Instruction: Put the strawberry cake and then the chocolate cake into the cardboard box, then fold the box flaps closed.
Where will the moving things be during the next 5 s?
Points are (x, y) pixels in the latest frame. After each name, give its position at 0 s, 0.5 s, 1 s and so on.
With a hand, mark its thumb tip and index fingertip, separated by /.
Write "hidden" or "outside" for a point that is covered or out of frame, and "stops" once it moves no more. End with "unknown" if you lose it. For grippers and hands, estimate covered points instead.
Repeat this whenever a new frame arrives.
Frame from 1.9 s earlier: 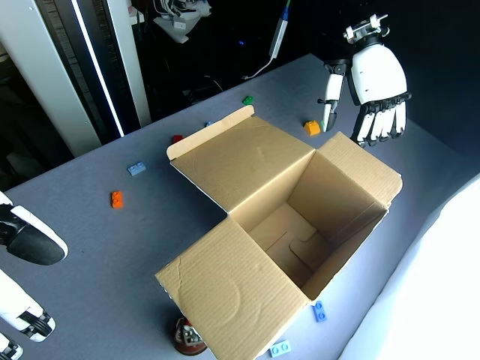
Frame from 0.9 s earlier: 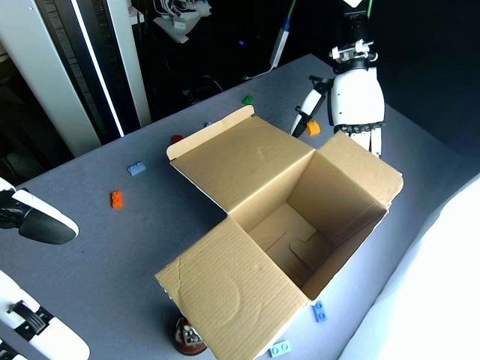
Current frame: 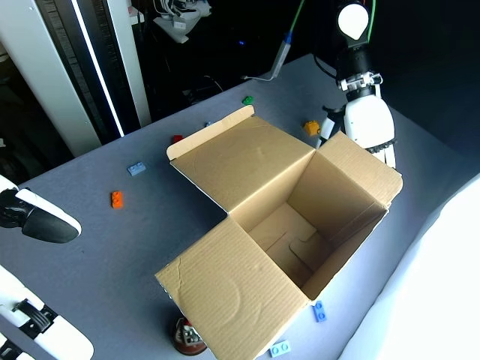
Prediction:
right robot hand: (317, 155)/(364, 178) (310, 161)/(354, 184) (315, 165)/(358, 185) (314, 165)/(352, 183) (316, 164)/(348, 181) (319, 165)/(345, 180) (321, 165)/(344, 178) (321, 165)/(342, 178) (326, 163)/(349, 176) (336, 159)/(360, 173) (348, 156)/(373, 171)

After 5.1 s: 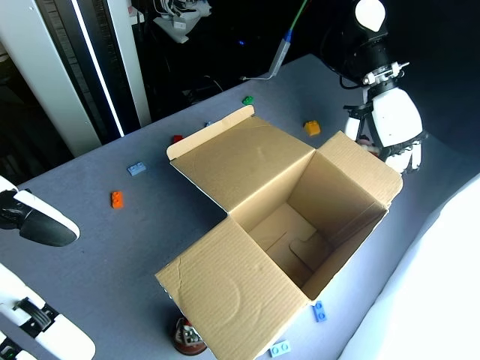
strawberry cake: (367, 153) (379, 153) (391, 151) (407, 148) (419, 142) (427, 137) (409, 134) (358, 139) (334, 146) (328, 160) (321, 174)
left robot hand: (76, 236)/(91, 353) (74, 237)/(89, 354) (75, 236)/(89, 353) (76, 236)/(91, 353) (74, 237)/(89, 354) (74, 237)/(89, 353) (74, 237)/(89, 353) (74, 237)/(89, 353) (73, 238)/(88, 355) (67, 259)/(66, 358) (60, 279)/(50, 358)
right robot hand: (350, 156)/(375, 170) (362, 155)/(386, 168) (371, 155)/(393, 166) (385, 155)/(404, 162) (395, 151)/(416, 157) (401, 146)/(424, 153) (381, 137)/(404, 146) (331, 136)/(347, 148) (308, 138)/(321, 149) (301, 152)/(312, 166) (293, 166)/(303, 183)

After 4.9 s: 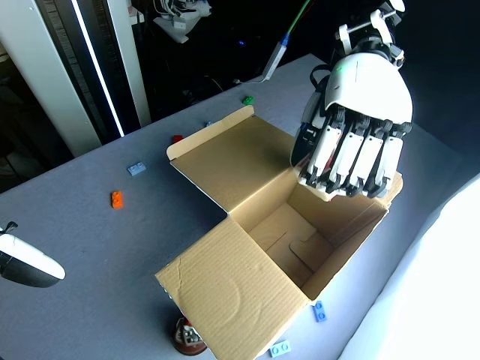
strawberry cake: (323, 171) (313, 187) (285, 219) (272, 233) (268, 236) stops
chocolate cake: (191, 335) (191, 335) (191, 335) (191, 335) (191, 335) (191, 335) (191, 335) (191, 335) (191, 335) (191, 335) (168, 341)
left robot hand: (61, 277)/(49, 358) (53, 286)/(53, 358) (95, 250)/(127, 358) (88, 246)/(125, 354) (94, 278)/(104, 358) (107, 302)/(116, 358) (145, 304)/(184, 358) (179, 297)/(221, 358) (180, 297)/(221, 356) (182, 303)/(213, 345) (164, 313)/(191, 352)
right robot hand: (295, 164)/(305, 180) (285, 178)/(293, 197) (283, 182)/(295, 232) (286, 173)/(315, 231) (301, 167)/(340, 229) (320, 160)/(370, 221) (328, 153)/(373, 212) (351, 150)/(406, 207) (353, 148)/(403, 202) (357, 148)/(405, 197) (346, 143)/(392, 181)

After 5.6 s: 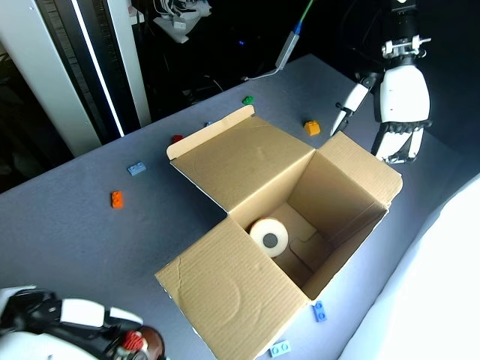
chocolate cake: (140, 348) (166, 339) (192, 330) (238, 301) hidden hidden hidden hidden hidden hidden hidden
left robot hand: (141, 325)/(165, 358) (164, 316)/(198, 356) (186, 307)/(231, 351) (229, 279)/(289, 319) (274, 221)/(347, 247) (304, 206)/(353, 219) (312, 199)/(356, 210) (319, 206)/(358, 215) (315, 199)/(353, 208) (315, 195)/(379, 202) (345, 210)/(413, 214)
right robot hand: (332, 136)/(377, 160) (326, 131)/(370, 156) (320, 126)/(363, 152) (318, 124)/(360, 151) (325, 121)/(362, 151) (331, 119)/(362, 151) (331, 121)/(356, 151) (344, 124)/(359, 153) (347, 124)/(361, 154) (344, 126)/(361, 152) (349, 124)/(362, 154)

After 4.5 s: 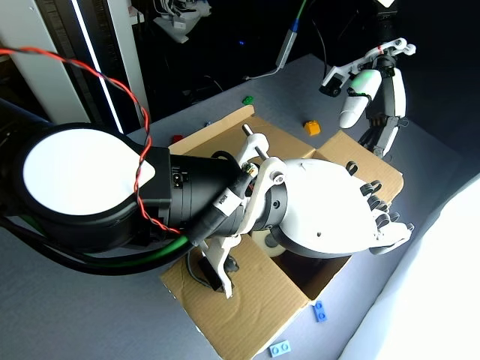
left robot hand: (315, 195)/(379, 202) (345, 210)/(413, 214) (269, 264)/(324, 266) (192, 317)/(236, 318) (126, 353)/(161, 358) (103, 318)/(143, 358) (138, 282)/(189, 349) (154, 268)/(206, 331) (171, 264)/(221, 331) (189, 256)/(247, 324) (206, 247)/(274, 317)
right robot hand: (344, 126)/(361, 152) (349, 124)/(362, 154) (355, 112)/(363, 153) (361, 100)/(364, 152) (363, 90)/(361, 153) (350, 87)/(341, 160) (314, 92)/(319, 166) (290, 103)/(299, 176) (287, 104)/(293, 177) (302, 99)/(309, 175) (317, 93)/(325, 173)

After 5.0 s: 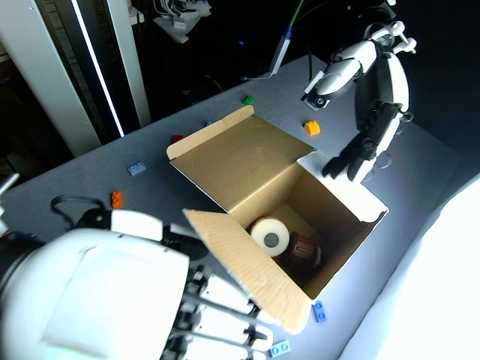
left robot hand: (206, 247)/(274, 317) (216, 227)/(286, 285) (225, 207)/(299, 253) (230, 200)/(305, 244) (239, 205)/(310, 247) (241, 206)/(311, 246) (248, 203)/(328, 247) (239, 227)/(329, 288) (178, 288)/(239, 357) (112, 304)/(138, 358) (105, 279)/(151, 353)
right robot hand: (317, 93)/(325, 173) (311, 98)/(319, 175) (305, 102)/(312, 177) (298, 106)/(305, 179) (294, 108)/(301, 179) (293, 107)/(299, 178) (303, 107)/(310, 179) (333, 102)/(338, 177) (361, 95)/(359, 166) (361, 90)/(355, 149) (351, 85)/(342, 139)

